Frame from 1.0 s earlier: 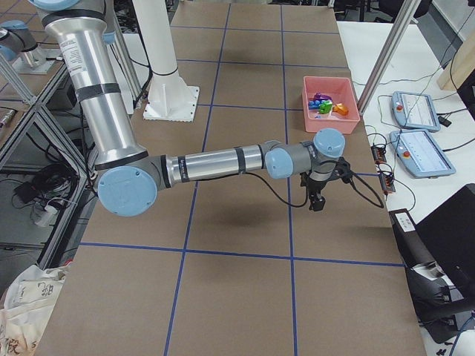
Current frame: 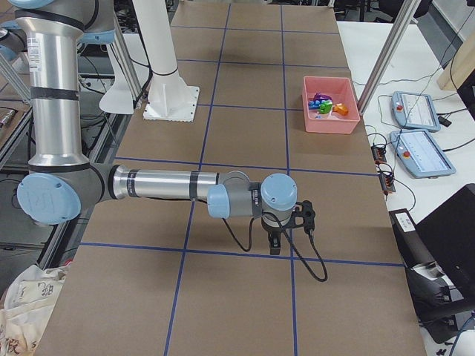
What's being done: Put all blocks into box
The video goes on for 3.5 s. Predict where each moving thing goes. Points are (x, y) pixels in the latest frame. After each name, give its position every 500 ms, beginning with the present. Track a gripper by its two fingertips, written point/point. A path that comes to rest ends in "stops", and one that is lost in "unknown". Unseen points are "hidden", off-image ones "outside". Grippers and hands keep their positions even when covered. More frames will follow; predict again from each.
robot's right gripper: (273, 221)/(274, 248) (263, 225)/(262, 252) (258, 222)/(257, 249) stops

